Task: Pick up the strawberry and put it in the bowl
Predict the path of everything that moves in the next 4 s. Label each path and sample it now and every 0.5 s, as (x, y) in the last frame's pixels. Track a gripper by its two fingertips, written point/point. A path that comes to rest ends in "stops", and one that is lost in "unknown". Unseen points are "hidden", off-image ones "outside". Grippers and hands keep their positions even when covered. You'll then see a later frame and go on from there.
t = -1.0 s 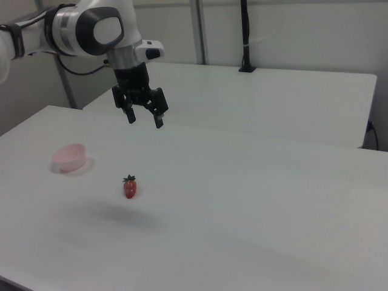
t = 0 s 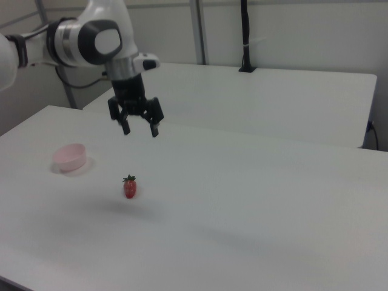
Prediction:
red strawberry: (130, 187) (130, 187) (131, 188) (132, 189) (124, 178) (101, 148) (87, 139) (78, 149) (72, 157)
black robot gripper: (127, 133)/(155, 136) (120, 172)/(145, 170) (122, 180)/(143, 178) (125, 187)/(141, 185) (118, 180)/(132, 179) (96, 149)/(109, 150) (81, 132)/(96, 135) (72, 129)/(91, 132) (65, 127)/(87, 130)

